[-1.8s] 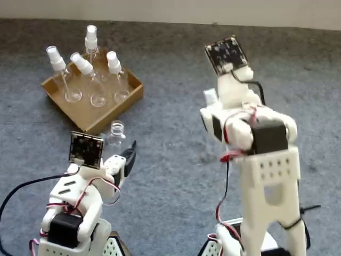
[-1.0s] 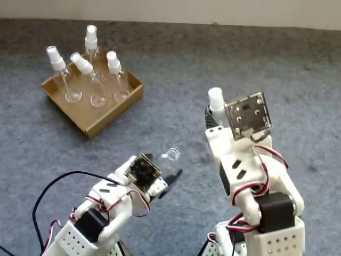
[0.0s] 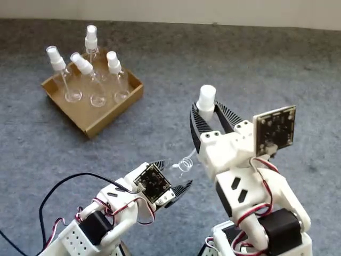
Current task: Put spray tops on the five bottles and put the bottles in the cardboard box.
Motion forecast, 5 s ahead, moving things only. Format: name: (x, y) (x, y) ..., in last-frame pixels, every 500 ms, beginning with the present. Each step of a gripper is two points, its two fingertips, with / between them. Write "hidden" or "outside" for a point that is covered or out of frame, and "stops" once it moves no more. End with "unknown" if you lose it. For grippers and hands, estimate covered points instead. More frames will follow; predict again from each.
clear plastic bottle: (170, 175) (170, 175) (170, 175) (170, 175) (170, 175) (170, 175) (170, 174) (168, 168) (166, 158) (164, 152) (168, 155)
white spray top: (206, 103) (208, 108) (207, 110) (207, 108) (208, 110) (200, 116) (193, 129) (188, 133) (184, 131) (181, 129) (185, 133)
left gripper: (168, 160)/(193, 180) (168, 160)/(193, 180) (168, 159)/(193, 180) (168, 159)/(193, 180) (168, 159)/(193, 180) (168, 159)/(193, 179) (168, 158)/(193, 179) (165, 151)/(192, 172) (161, 141)/(190, 159) (159, 135)/(190, 151) (164, 137)/(194, 153)
right gripper: (193, 103)/(216, 101) (195, 108)/(217, 106) (195, 110)/(216, 107) (194, 108)/(216, 105) (195, 110)/(217, 107) (189, 118)/(209, 114) (183, 131)/(202, 126) (182, 142)/(202, 135) (184, 150)/(206, 141) (202, 143)/(224, 135) (224, 121)/(238, 118)

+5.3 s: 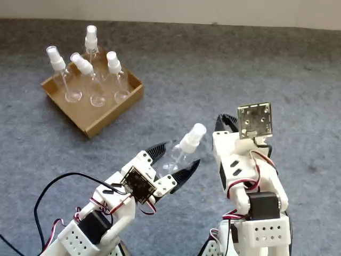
clear plastic bottle: (173, 160) (173, 160) (168, 154) (163, 147) (152, 137) (141, 128) (143, 119) (162, 111) (173, 107) (169, 111) (166, 114)
white spray top: (192, 139) (191, 139) (182, 133) (173, 127) (158, 116) (142, 106) (141, 93) (160, 79) (169, 73) (160, 78) (153, 83)
left gripper: (171, 141)/(200, 159) (171, 141)/(200, 159) (163, 136)/(193, 152) (155, 131)/(186, 146) (141, 121)/(176, 131) (127, 110)/(165, 116) (128, 101)/(166, 105) (148, 92)/(183, 98) (158, 89)/(192, 95) (153, 93)/(188, 98) (149, 97)/(183, 101)
right gripper: (220, 115)/(224, 114) (206, 115)/(210, 114) (203, 120)/(208, 119) (201, 125)/(205, 124) (193, 133)/(197, 132) (184, 140)/(188, 139) (175, 144)/(178, 143) (162, 142)/(167, 141) (157, 140)/(162, 138) (163, 136)/(167, 134) (167, 134)/(171, 132)

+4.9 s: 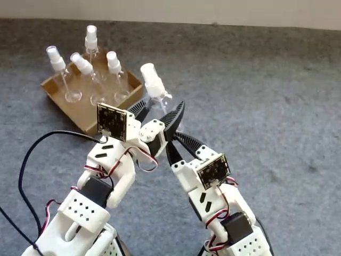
clear plastic bottle: (166, 113) (166, 117) (165, 118) (159, 126) (144, 122) (99, 111) (91, 106) (89, 106) (88, 106) (86, 106) (84, 106)
white spray top: (153, 82) (152, 87) (150, 90) (137, 110) (121, 108) (83, 101) (77, 90) (75, 87) (75, 85) (72, 85) (70, 84)
left gripper: (149, 96)/(184, 100) (148, 101)/(182, 105) (147, 103)/(181, 106) (139, 113)/(175, 115) (124, 110)/(159, 111) (76, 101)/(112, 99) (69, 99)/(103, 98) (68, 97)/(100, 96) (69, 95)/(99, 94) (67, 94)/(96, 94) (64, 93)/(94, 93)
right gripper: (167, 133)/(172, 131) (166, 137)/(170, 135) (166, 138)/(170, 135) (166, 138)/(170, 136) (169, 137)/(173, 136) (170, 138)/(174, 137) stops

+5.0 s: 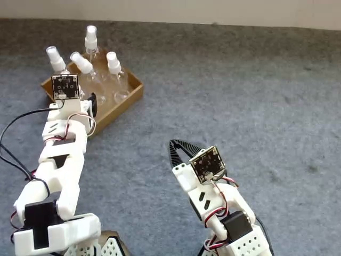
left gripper: (64, 93)/(94, 93) (61, 95)/(97, 96) (59, 97)/(101, 100) (62, 102)/(90, 105) (64, 108)/(79, 109) (75, 115)/(85, 117) (86, 124)/(96, 126) (88, 132)/(97, 134) (104, 149)/(110, 150) (107, 163)/(112, 165) (107, 177)/(112, 179)
right gripper: (170, 140)/(174, 139) (170, 140)/(174, 139) (170, 140)/(174, 139) (170, 141)/(174, 140) (170, 142)/(174, 141) (170, 142)/(174, 141) (170, 142)/(174, 141) (170, 142)/(174, 141) (177, 143)/(181, 142) (202, 137)/(206, 136) (235, 140)/(239, 139)

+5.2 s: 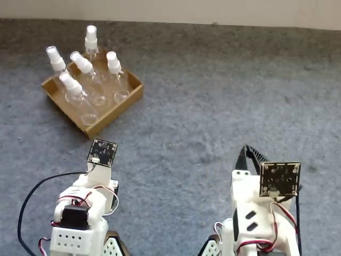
right gripper: (245, 145)/(248, 145) (235, 145)/(239, 145) (229, 157)/(233, 156) (222, 169)/(226, 168) (215, 180)/(220, 179) stops

